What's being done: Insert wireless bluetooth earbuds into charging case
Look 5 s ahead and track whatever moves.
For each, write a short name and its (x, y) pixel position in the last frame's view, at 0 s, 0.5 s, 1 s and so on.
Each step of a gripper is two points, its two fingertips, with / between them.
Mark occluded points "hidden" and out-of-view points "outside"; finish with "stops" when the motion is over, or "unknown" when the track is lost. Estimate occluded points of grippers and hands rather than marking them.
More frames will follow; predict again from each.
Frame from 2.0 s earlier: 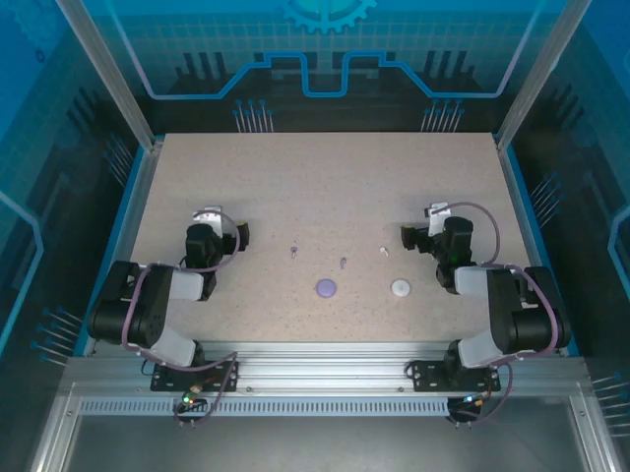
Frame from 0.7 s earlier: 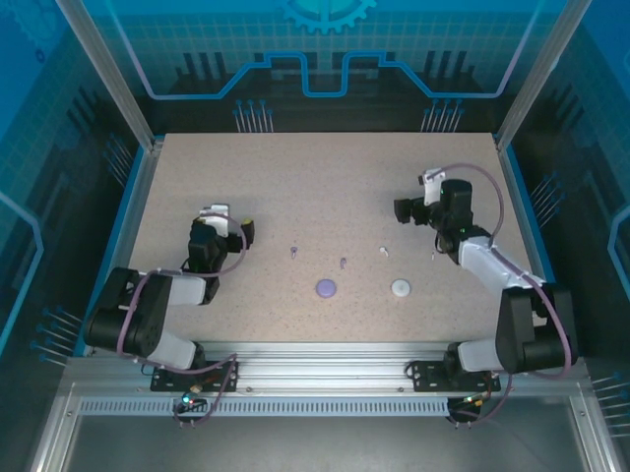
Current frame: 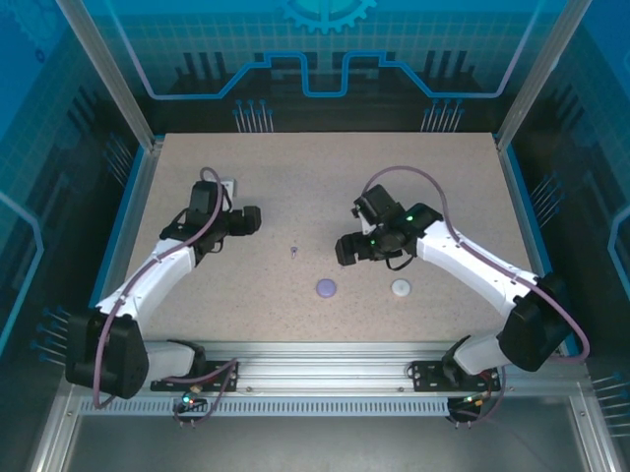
purple round charging case: (326, 288) (326, 288) hidden hidden hidden hidden hidden (336, 269) (343, 267) (347, 268) (348, 268)
robot's left gripper: (225, 213)/(253, 214) (275, 250)/(297, 260) (310, 274)/(327, 290) (318, 278)/(333, 294) (319, 280)/(333, 296) (316, 282)/(330, 294) (317, 282)/(328, 293) (320, 276)/(329, 287) (338, 261)/(345, 275) (342, 257)/(346, 273) (344, 258)/(348, 274)
robot's right gripper: (347, 254)/(378, 251) (379, 251)/(406, 260) (393, 256)/(415, 268) (396, 256)/(417, 268) (395, 259)/(416, 270) (395, 259)/(415, 271) (393, 261)/(413, 272) (391, 261)/(408, 269) (375, 256)/(388, 260) (353, 258)/(364, 260) (348, 262)/(357, 265)

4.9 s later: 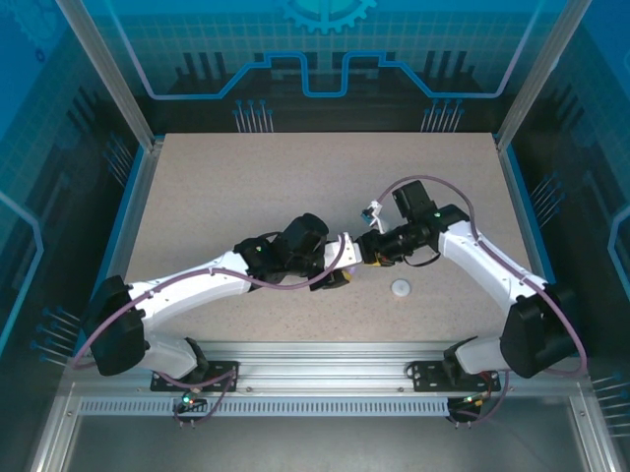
purple round charging case: (348, 268) (348, 268) (348, 264) (358, 249) (360, 250) (353, 260) (348, 264) stops
robot's left gripper: (345, 258)/(348, 274) (344, 257)/(347, 274) (340, 248)/(348, 282) (333, 239)/(343, 268) (343, 248)/(346, 273) (344, 251)/(345, 274) (345, 258)/(344, 274) (346, 265)/(345, 277) stops
robot's right gripper: (348, 260)/(359, 263) (348, 265)/(352, 266) (349, 263)/(352, 264) (368, 243)/(371, 242) (366, 254)/(367, 250) (358, 265)/(358, 261) (353, 268)/(353, 263) (351, 267)/(351, 262) (351, 267)/(351, 262) (351, 270)/(351, 260) (355, 273)/(358, 255)

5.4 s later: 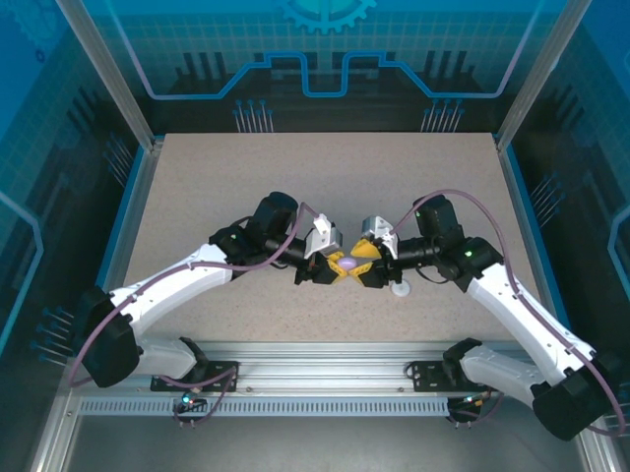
purple round charging case: (346, 265) (346, 263) (347, 262) (330, 252) (308, 238) (277, 225) (251, 223) (246, 226) (247, 226) stops
robot's left gripper: (347, 267)/(347, 274) (347, 266)/(347, 273) (347, 265)/(346, 273) (349, 264)/(349, 271) (330, 248)/(331, 255) (277, 229)/(282, 233) (250, 229)/(256, 231) stops
robot's right gripper: (351, 271)/(354, 255) (351, 266)/(355, 250) (354, 257)/(359, 242) (356, 255)/(362, 238) (356, 237)/(365, 222) (336, 236)/(350, 234) (297, 239)/(310, 238) (291, 247)/(301, 247) (294, 250)/(303, 250) stops

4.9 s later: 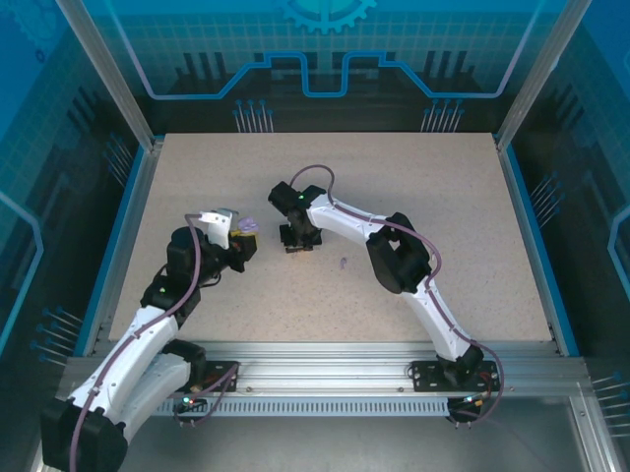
purple round charging case: (248, 227) (258, 238) (268, 249) (283, 254) (299, 259) stops
robot's left gripper: (249, 231)/(255, 233) (250, 232)/(256, 234) (266, 248)/(271, 250) (285, 258)/(289, 261) (300, 263)/(304, 267) (307, 263)/(310, 268) (309, 261)/(312, 266) stops
robot's right gripper: (296, 251)/(302, 250) (301, 253)/(306, 252) (309, 250)/(313, 250) (317, 243)/(322, 244) (319, 239)/(323, 239) (316, 247)/(320, 246) (311, 250)/(314, 249) stops

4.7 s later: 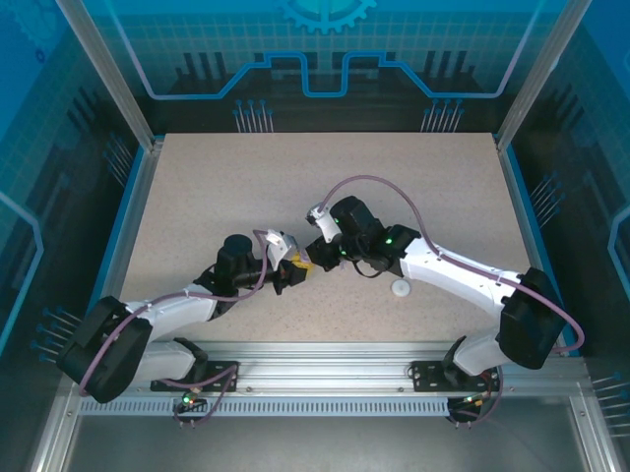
robot's right gripper: (310, 250)/(313, 248) (310, 251)/(313, 249) (308, 250)/(311, 248) (309, 250)/(311, 248) (316, 248)/(319, 246) (315, 252)/(318, 249) (314, 255)/(316, 253) (312, 255)/(315, 253) (313, 258)/(315, 256) (309, 265)/(314, 258) (308, 265)/(314, 257)

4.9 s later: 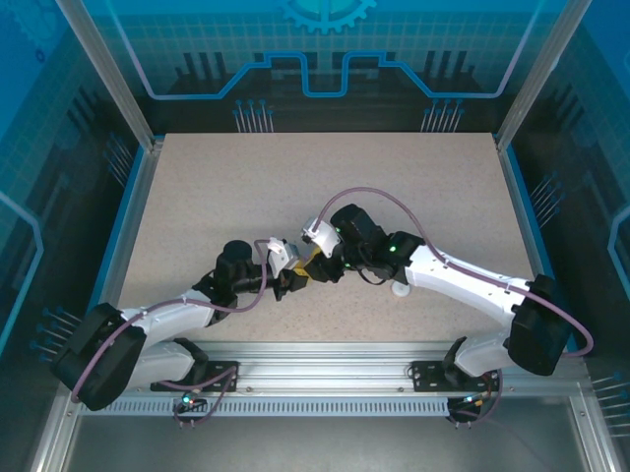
purple round charging case: (306, 266) (306, 264) (309, 256) (307, 254) (306, 252) (304, 251) (304, 251) (304, 251) (305, 251) stops
robot's left gripper: (312, 264)/(315, 271) (313, 262)/(315, 269) (311, 258)/(314, 265) (308, 256)/(311, 262) (306, 254)/(310, 260) (304, 253)/(308, 259) (304, 253)/(308, 259) (304, 253)/(308, 259) (304, 253)/(308, 259) (305, 255)/(308, 260) (306, 258)/(310, 263)
robot's right gripper: (308, 266)/(314, 258) (308, 259)/(315, 251) (334, 246)/(343, 243) (362, 258)/(372, 259) (357, 263)/(367, 264) (344, 257)/(354, 258) (342, 260)/(351, 260) (343, 263)/(350, 263) (343, 263)/(350, 263) (344, 263)/(349, 262) (345, 257)/(350, 257)

